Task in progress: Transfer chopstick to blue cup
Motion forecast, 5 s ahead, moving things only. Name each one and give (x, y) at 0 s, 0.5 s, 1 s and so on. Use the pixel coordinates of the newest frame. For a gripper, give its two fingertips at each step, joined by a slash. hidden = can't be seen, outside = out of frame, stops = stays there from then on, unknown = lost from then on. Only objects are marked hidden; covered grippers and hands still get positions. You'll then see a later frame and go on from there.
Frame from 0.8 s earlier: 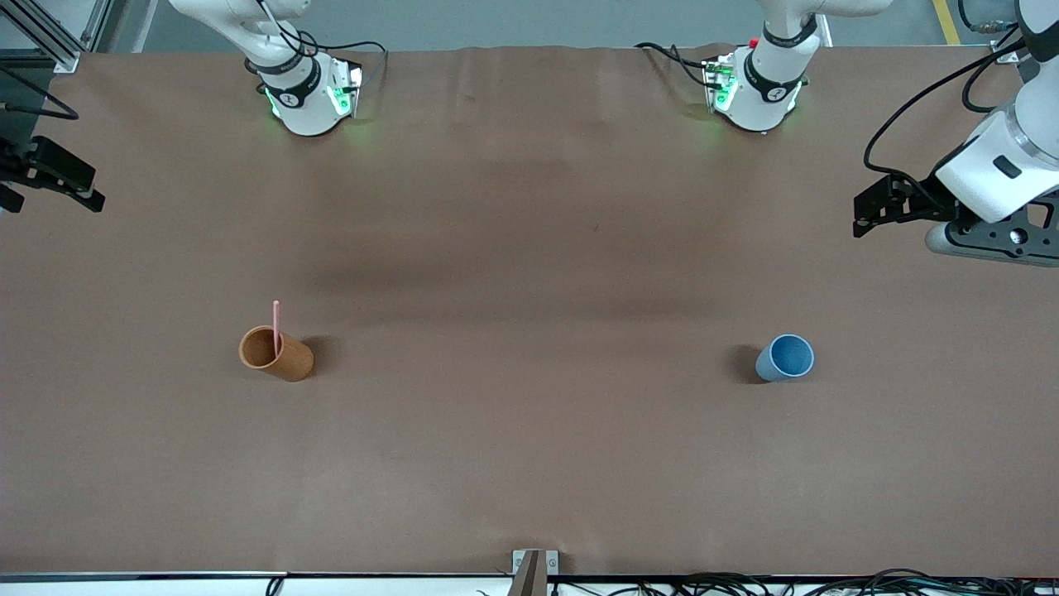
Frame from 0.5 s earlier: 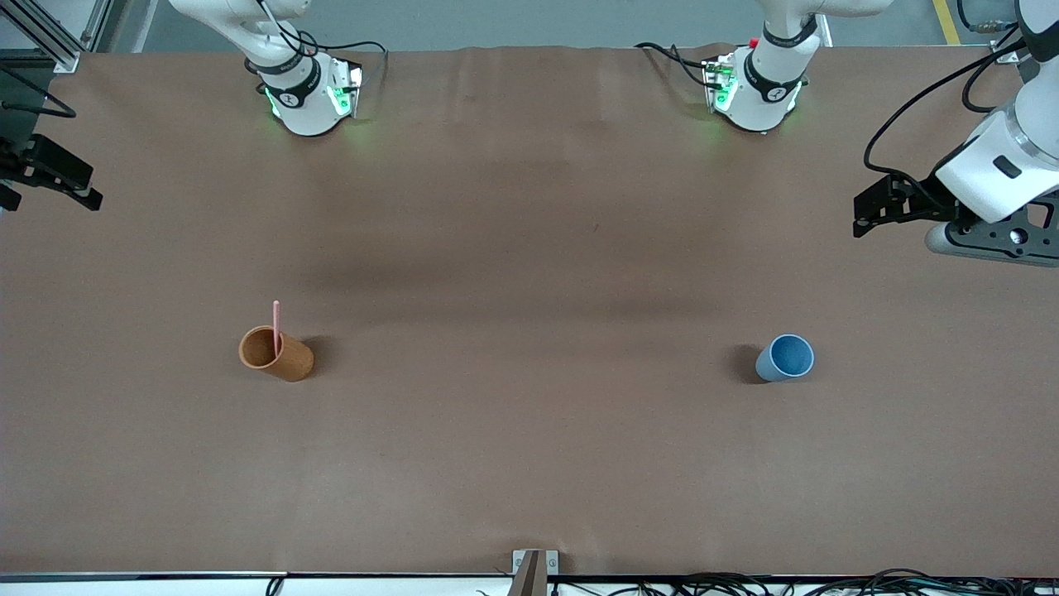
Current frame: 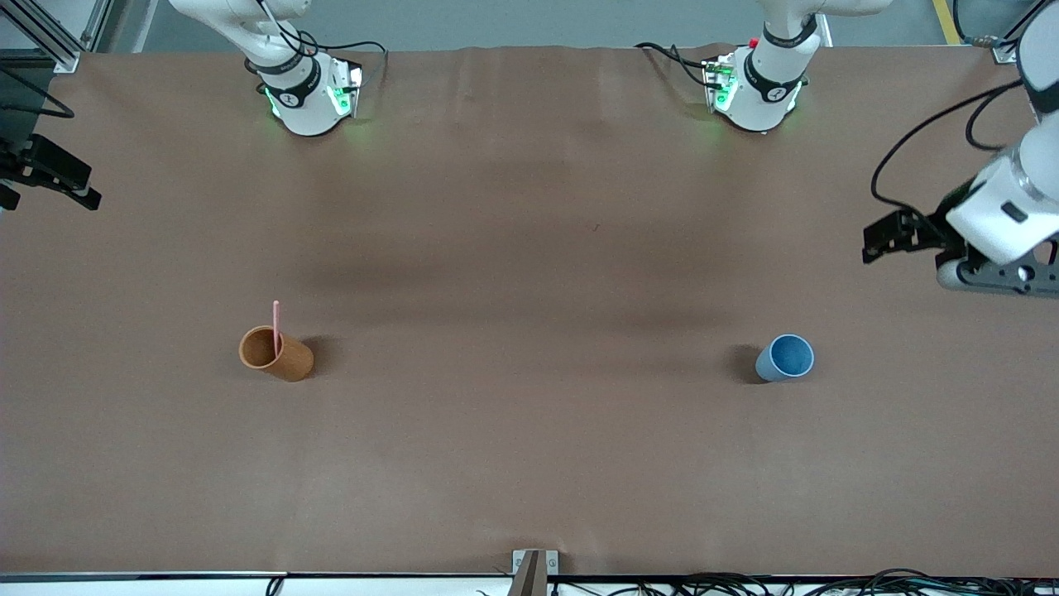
pink chopstick: (276, 334) (276, 334) (276, 334) (276, 334) (276, 334) (276, 334) (276, 335) (270, 336) (264, 337) (238, 314) (273, 299)
blue cup: (784, 358) (784, 358) (783, 358) (782, 359) (745, 352) (675, 336) (580, 315) (561, 317) (543, 320) stops
robot's left gripper: (867, 259)/(932, 265) (811, 340)/(863, 342) (790, 368)/(836, 368) (790, 364)/(809, 364) (795, 369)/(797, 369) (683, 326)/(685, 326) (591, 308)/(593, 307) (561, 312)/(563, 311) (554, 319)/(574, 310) (670, 312)/(724, 301) (828, 249)/(894, 257)
robot's right gripper: (21, 203)/(96, 203) (47, 224)/(118, 226) (190, 278)/(244, 288) (244, 292)/(281, 305) (262, 296)/(286, 307) (280, 302)/(298, 311) (275, 305)/(291, 312) (274, 307)/(285, 312) (259, 311)/(263, 313) (222, 289)/(226, 292) (233, 247)/(238, 249)

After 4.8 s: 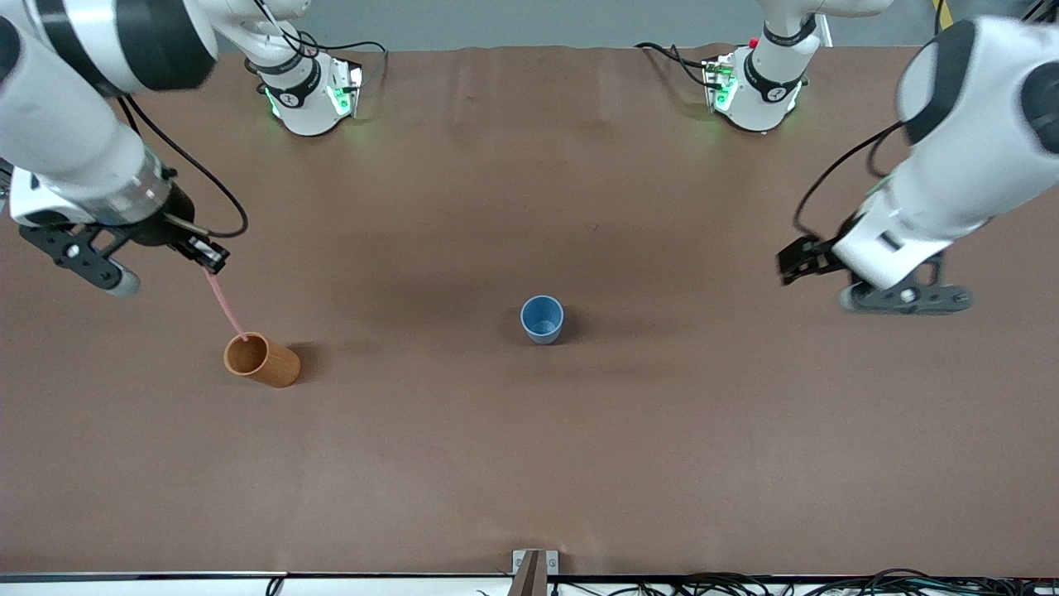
pink chopstick: (223, 301) (342, 296) (460, 290) (516, 290) (529, 285) (529, 294) stops
robot's left gripper: (785, 279)/(847, 280) (851, 207)/(921, 217) (857, 219)/(927, 228) (862, 222)/(931, 231) (872, 225)/(942, 233) (872, 227)/(941, 235) stops
robot's right gripper: (213, 264)/(218, 268) (310, 221)/(314, 223) (449, 246)/(453, 248) (513, 250)/(518, 252) (523, 249)/(528, 251) (525, 263)/(529, 265) (532, 275)/(541, 278) (482, 288)/(528, 304) (332, 264)/(392, 279) (127, 246)/(197, 256) (10, 192)/(87, 192)

